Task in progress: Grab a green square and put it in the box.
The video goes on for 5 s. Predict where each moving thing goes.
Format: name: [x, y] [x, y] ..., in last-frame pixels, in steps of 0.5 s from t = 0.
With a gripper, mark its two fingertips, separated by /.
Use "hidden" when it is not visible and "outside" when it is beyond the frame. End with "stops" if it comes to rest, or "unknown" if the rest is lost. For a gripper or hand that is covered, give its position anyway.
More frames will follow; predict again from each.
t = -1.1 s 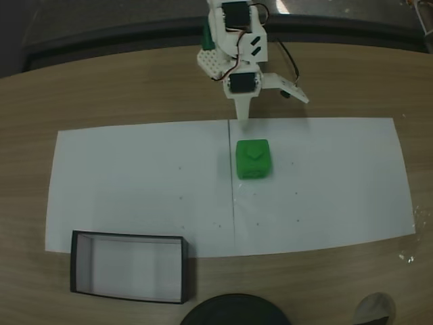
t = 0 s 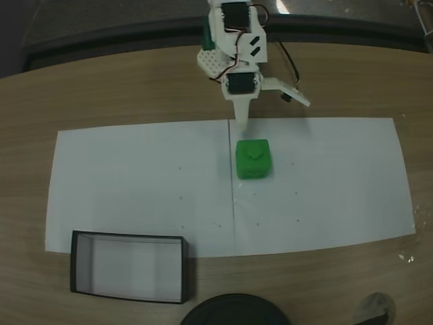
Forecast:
green cube: [254, 159] [254, 159] [254, 159] [254, 159] [253, 162] [229, 185] [173, 232] [127, 271] [122, 274] stops
white robot gripper: [242, 132]/[242, 127] [245, 151]/[244, 134] [248, 170]/[247, 141] [253, 186]/[252, 145] [254, 191]/[254, 148] [222, 203]/[229, 171] [160, 247]/[177, 215] [118, 260]/[142, 232] [156, 155]/[174, 136] outside [250, 69]/[248, 72]

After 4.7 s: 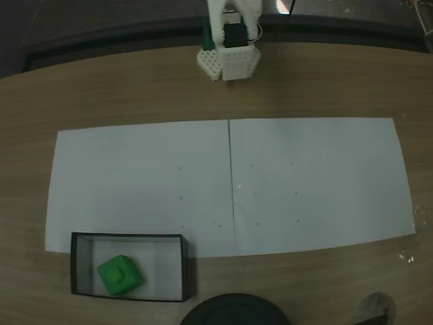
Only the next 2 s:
white robot gripper: outside [250, 69]/[248, 72] [242, 110]/[241, 108] [236, 140]/[236, 134] [237, 129]/[237, 125]

